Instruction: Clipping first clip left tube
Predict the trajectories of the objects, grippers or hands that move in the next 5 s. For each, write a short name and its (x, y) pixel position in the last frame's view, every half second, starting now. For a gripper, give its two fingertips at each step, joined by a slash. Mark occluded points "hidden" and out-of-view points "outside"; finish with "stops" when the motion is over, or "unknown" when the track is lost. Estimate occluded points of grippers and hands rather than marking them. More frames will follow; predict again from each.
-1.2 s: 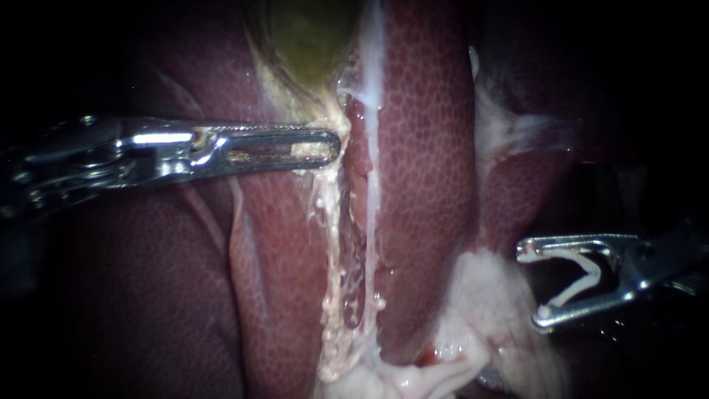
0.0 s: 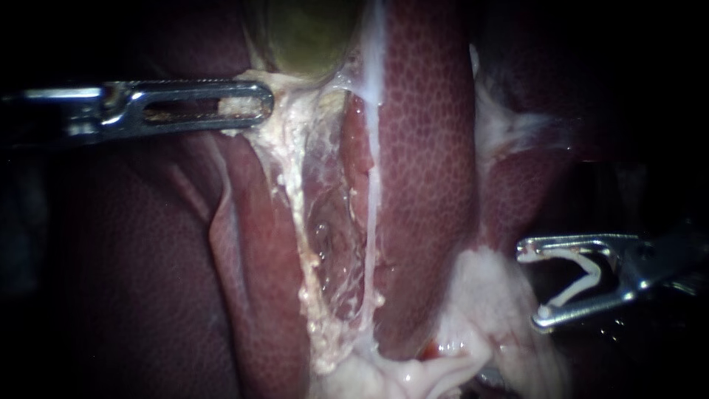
white surgical clip: (569, 277) (535, 275) (501, 273) (418, 277) (361, 277) (337, 273) (330, 270) (322, 269) (307, 293) (297, 300) (289, 299)
cream-colored cystic duct: (302, 237) (301, 236) (300, 235) (300, 235) (298, 235) (295, 235) (292, 235) (289, 235) stops
right gripper: (520, 249)/(535, 321) (487, 246)/(499, 318) (454, 243)/(464, 314) (376, 248)/(379, 317) (324, 250)/(323, 313) (301, 246)/(297, 308) (295, 243)/(289, 305) (291, 242)/(284, 305) (269, 266)/(270, 331) (256, 276)/(263, 338) (247, 276)/(256, 336)

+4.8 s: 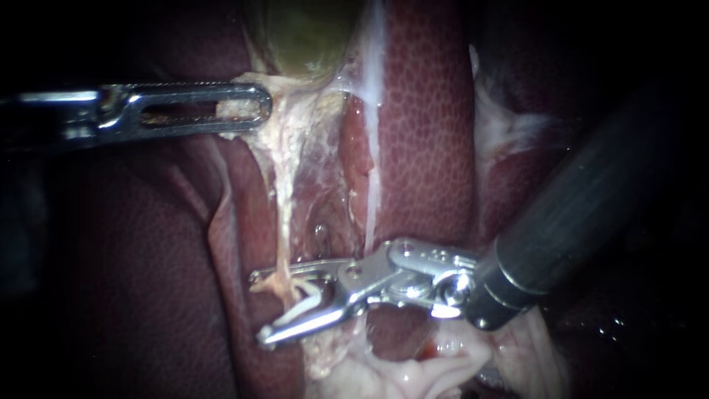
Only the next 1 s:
white surgical clip: (292, 300) (284, 296) (278, 298)
right gripper: (250, 278)/(259, 338) (241, 274)/(250, 334) (240, 297)/(243, 315)

